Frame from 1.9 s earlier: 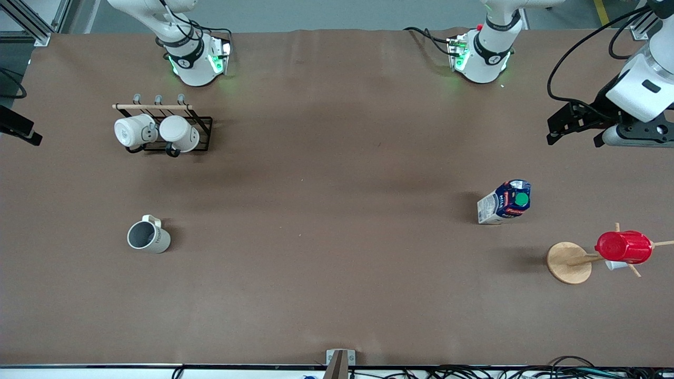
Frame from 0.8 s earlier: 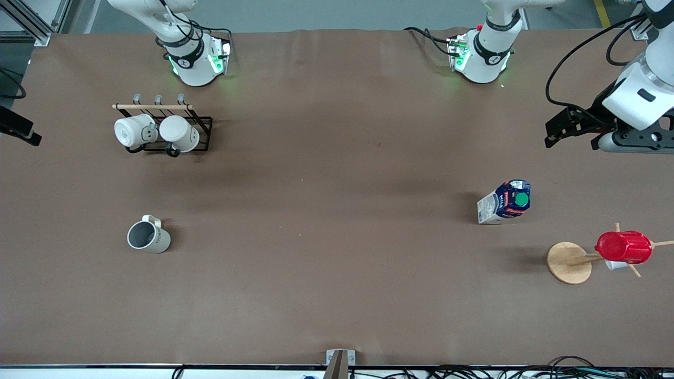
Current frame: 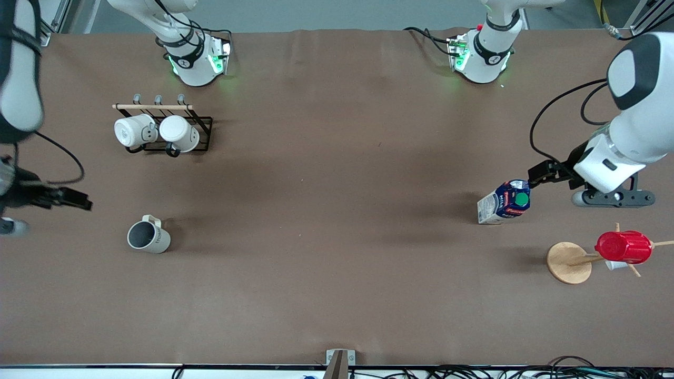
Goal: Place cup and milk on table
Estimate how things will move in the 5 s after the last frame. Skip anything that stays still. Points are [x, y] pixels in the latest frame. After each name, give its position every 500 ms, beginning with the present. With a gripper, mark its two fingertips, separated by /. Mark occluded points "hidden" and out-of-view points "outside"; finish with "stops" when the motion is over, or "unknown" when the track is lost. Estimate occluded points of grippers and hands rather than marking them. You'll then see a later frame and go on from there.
grey mug: [148, 235] [148, 235] [148, 235] [149, 235] [150, 235] [168, 232] [248, 220] [307, 208] [323, 199] [327, 195] [327, 195]
blue and white milk carton: [503, 203] [503, 203] [503, 203] [503, 203] [503, 203] [504, 203] [509, 204] [515, 204] [505, 201] [462, 193] [406, 184]
robot's left gripper: [531, 185]/[569, 185] [517, 194]/[552, 195] [507, 199]/[540, 200] [502, 200]/[533, 202] [500, 198]/[531, 200] [505, 199]/[529, 200] [513, 200]/[522, 200] [518, 198]/[526, 199] [522, 191]/[531, 191] [466, 181]/[474, 183] [409, 169]/[417, 171]
robot's right gripper: [52, 205]/[89, 206] [101, 236]/[133, 233] [112, 239]/[142, 235] [125, 238]/[145, 235] [134, 239]/[136, 239] [152, 235]/[154, 235] [237, 219]/[238, 220] [298, 203]/[299, 204] [315, 192]/[317, 193] [315, 190]/[318, 191] [304, 186]/[326, 195]

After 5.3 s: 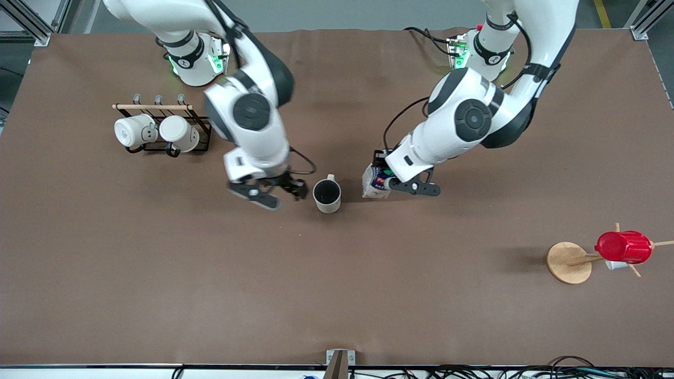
blue and white milk carton: [378, 179] [365, 190] [360, 190] [356, 190] stops
robot's left gripper: [381, 168]/[390, 170] [365, 178]/[374, 179] [360, 179]/[368, 180] [358, 181]/[367, 182] [351, 185]/[358, 186] [346, 184]/[363, 187] [340, 183]/[371, 189] [380, 189]/[415, 191] [449, 178]/[488, 178] [521, 144]/[563, 147] [528, 128]/[571, 131]
robot's right gripper: [268, 184]/[297, 197] [114, 184]/[150, 197] [38, 153]/[77, 162] [24, 146]/[65, 151] [17, 131]/[60, 136] [21, 136]/[64, 140] stops

